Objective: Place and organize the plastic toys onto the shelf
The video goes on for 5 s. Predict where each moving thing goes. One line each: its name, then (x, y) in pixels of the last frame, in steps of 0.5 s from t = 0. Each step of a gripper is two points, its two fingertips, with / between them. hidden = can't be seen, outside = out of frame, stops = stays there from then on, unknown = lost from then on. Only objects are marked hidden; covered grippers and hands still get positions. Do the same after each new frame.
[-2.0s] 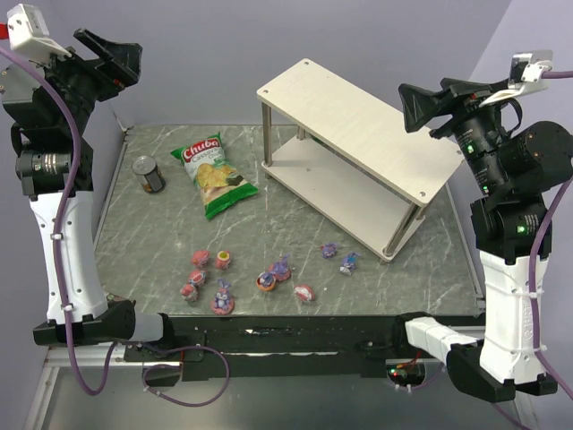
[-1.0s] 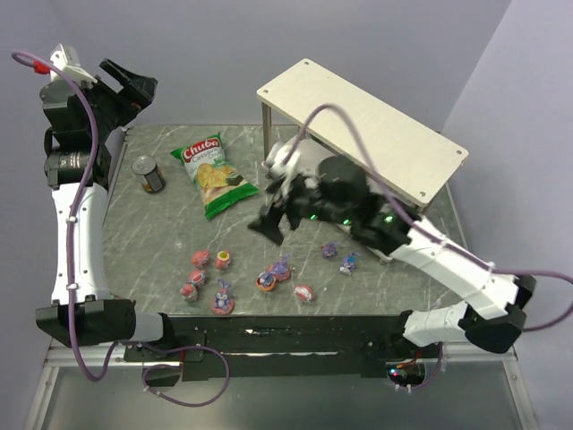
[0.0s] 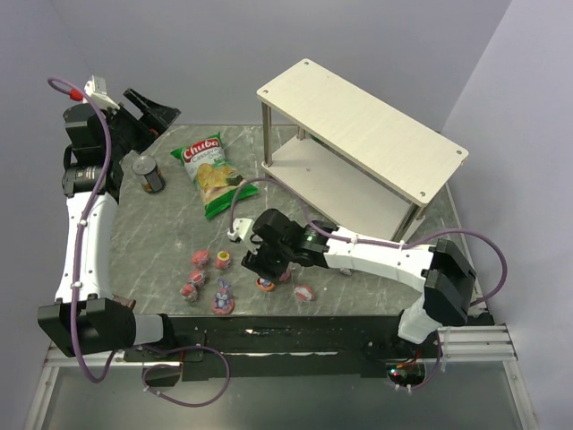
purple bunny toy in orange cup: (266, 281) (265, 281) (261, 276) (267, 261) (295, 234) hidden (330, 224) (323, 225) (325, 226) (329, 227) (332, 225)
robot's left gripper: (159, 129)/(177, 111) (159, 130)/(178, 112) (160, 131)/(178, 113) (161, 133)/(180, 115) (170, 139)/(188, 123) (197, 144)/(217, 133) (274, 208)/(292, 220) (310, 212)/(324, 236) (318, 217)/(331, 242) (328, 225)/(331, 232) (326, 214)/(339, 235)
robot's right gripper: (262, 277)/(269, 259) (264, 283)/(271, 265) (266, 275)/(267, 273) (266, 260)/(268, 257) (304, 230)/(306, 227) (345, 224)/(348, 221) (337, 224)/(341, 222) (328, 227)/(331, 225) (328, 229)/(331, 227) (336, 227)/(339, 225) (338, 226)/(342, 224)

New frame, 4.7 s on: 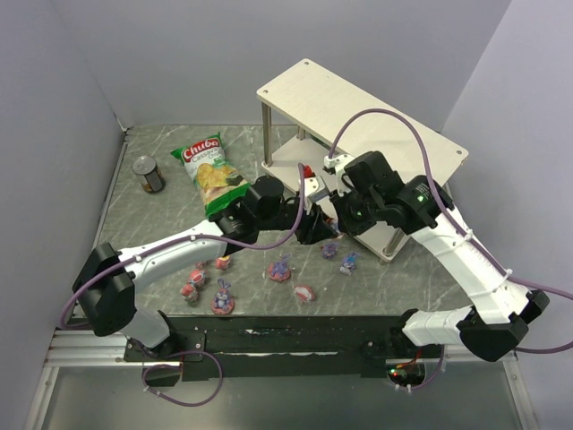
purple bunny toy in orange cup: (331, 228) (332, 223) hidden hidden (343, 216) hidden hidden hidden hidden hidden hidden
robot's left gripper: (331, 223)/(336, 232) (324, 213)/(339, 237) (331, 218)/(340, 233) (327, 217)/(339, 230) (342, 219)/(355, 228) (368, 218)/(381, 226) (376, 226)/(390, 234) (376, 224)/(389, 235) (375, 224)/(390, 235) (373, 223)/(392, 236) (371, 220)/(392, 235)
robot's right gripper: (340, 228)/(344, 225) (336, 225)/(339, 223) (336, 222)/(340, 219) (330, 218)/(362, 206) (350, 196)/(384, 189) (357, 203)/(391, 195) (359, 213)/(393, 204) (359, 216)/(393, 208) (358, 220)/(392, 211) stops

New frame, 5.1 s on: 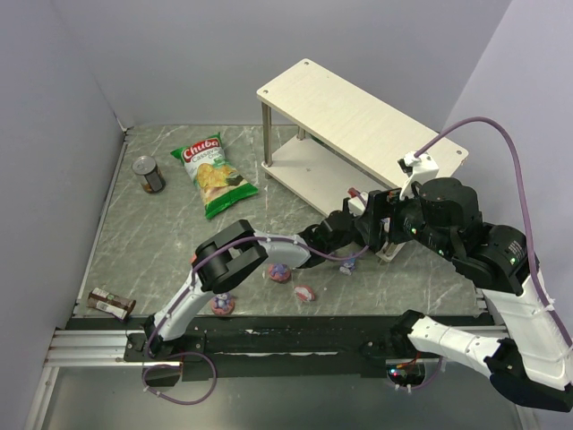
purple bunny toy on pink donut: (280, 270) (280, 270) (280, 270) (280, 270) (280, 270) (280, 270) (279, 266) (278, 260) (280, 252) stops
robot's left gripper: (369, 220)/(390, 235) (350, 224)/(372, 240) (284, 220)/(311, 229) (236, 220)/(265, 220) (199, 218)/(229, 208) (191, 219)/(221, 208) (193, 223)/(222, 213) (201, 226)/(230, 217) (212, 237)/(240, 228) (213, 232)/(241, 224) (217, 228)/(245, 221)
robot's right gripper: (357, 220)/(391, 212) (353, 224)/(387, 217) (327, 236)/(356, 226) (288, 263)/(306, 245) (280, 266)/(289, 246) (281, 269)/(285, 249) (283, 262)/(284, 260) (287, 256)/(290, 252) (285, 251)/(290, 249) (275, 253)/(297, 240) (286, 249)/(300, 233)

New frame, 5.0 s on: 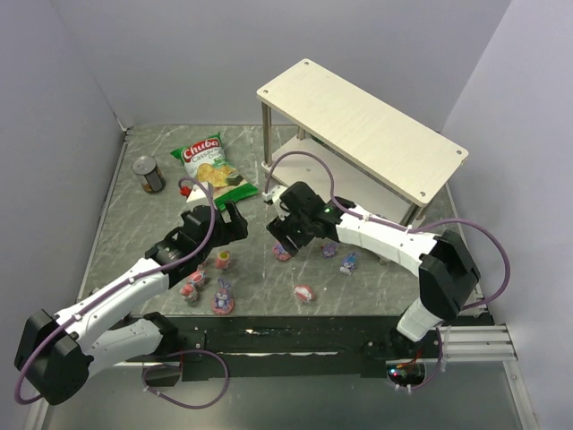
purple bunny toy on pink donut: (283, 250) (283, 250) (282, 246) (293, 232) (335, 208) hidden hidden (351, 216) hidden (352, 217) hidden
robot's left gripper: (217, 228)/(245, 221) (220, 230)/(248, 224) (220, 230)/(248, 224) (220, 230)/(248, 225) (224, 230)/(251, 225) (226, 231)/(253, 227) stops
robot's right gripper: (285, 249)/(300, 233) (286, 251)/(294, 240) (287, 245)/(289, 242) (301, 229)/(301, 229) (344, 204)/(344, 203) (359, 206)/(360, 206) (360, 209)/(361, 208) (358, 216)/(363, 210) (358, 216)/(369, 204) (346, 208)/(361, 195) (321, 235)/(332, 223)

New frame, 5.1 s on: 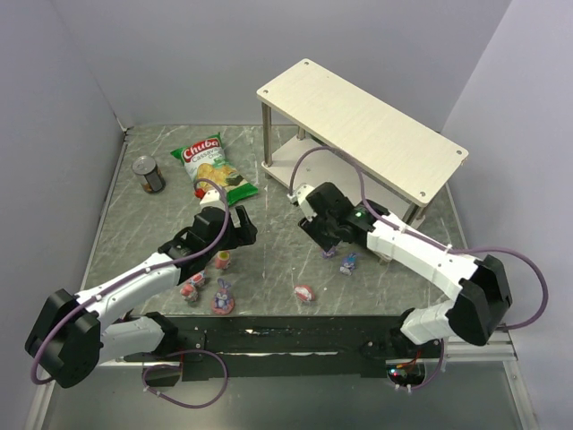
small purple bunny toy: (329, 250) (329, 250) (330, 250) (331, 250) (323, 227) (330, 205) (330, 196) stops
robot's right gripper: (321, 241)/(331, 230) (321, 248)/(327, 240) (324, 247)/(329, 239) (331, 243)/(331, 243) (323, 224)/(323, 224) (334, 196)/(334, 196) (330, 189)/(330, 189) (329, 192)/(329, 192) (329, 193)/(330, 191) (329, 193)/(331, 188) (320, 186)/(333, 167)

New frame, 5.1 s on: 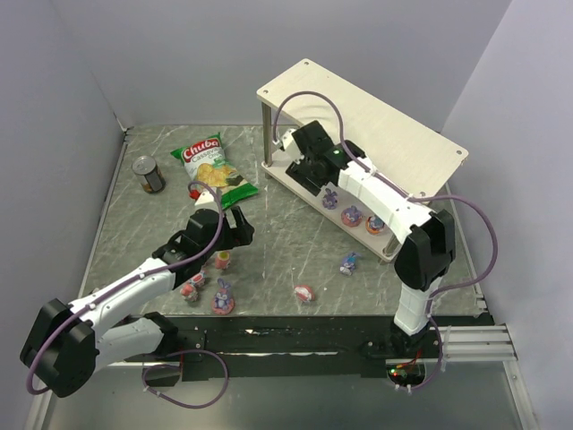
robot's right gripper: (315, 186)/(330, 166) (289, 157)/(314, 135) (321, 94)/(353, 85) (333, 79)/(360, 82) (342, 86)/(367, 88) (335, 97)/(360, 94) (289, 173)/(312, 157) (303, 248)/(322, 231) (338, 259)/(355, 244) (342, 253)/(353, 243) (346, 258)/(353, 251)

